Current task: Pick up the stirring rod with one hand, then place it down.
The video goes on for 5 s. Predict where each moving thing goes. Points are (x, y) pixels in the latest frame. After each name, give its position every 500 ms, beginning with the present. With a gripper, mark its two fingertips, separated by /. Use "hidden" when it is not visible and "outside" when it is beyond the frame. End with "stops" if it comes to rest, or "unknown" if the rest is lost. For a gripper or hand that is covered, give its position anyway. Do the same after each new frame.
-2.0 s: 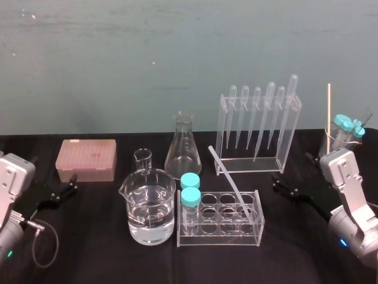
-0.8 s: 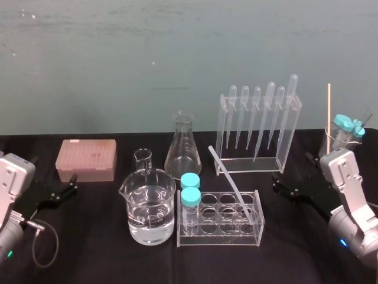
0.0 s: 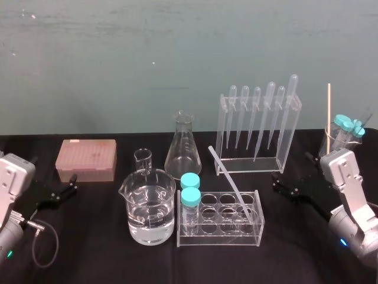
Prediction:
translucent white stirring rod: (233, 186) (233, 186) (233, 186) (233, 186) (233, 186) (233, 186) (233, 186) (233, 185) (237, 178) (249, 163) (260, 147)
robot's right gripper: (275, 173)/(306, 156) (269, 124)/(305, 103) (211, 142)/(241, 110) (197, 164)/(220, 139) (197, 168)/(219, 145) (197, 168)/(219, 145) (200, 165)/(216, 148) (206, 159)/(212, 153) (209, 158)/(211, 156) (227, 111)/(230, 109) (247, 108)/(249, 106)

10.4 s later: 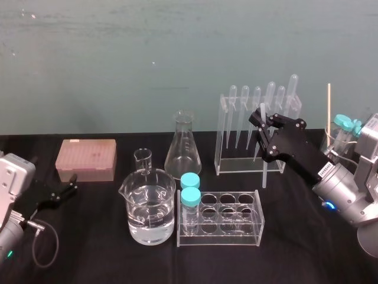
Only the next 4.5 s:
translucent white stirring rod: (265, 146) (252, 152) (245, 162) (241, 170) (240, 176) (238, 181) (235, 183) stops
robot's right gripper: (253, 115)/(256, 112) (240, 121)/(242, 119) (232, 131)/(234, 128) (224, 146)/(226, 144) (220, 155)/(222, 153) (219, 156)/(222, 152) (213, 161)/(224, 145) (213, 153)/(235, 126) (258, 136)/(288, 118) (263, 167)/(290, 150)

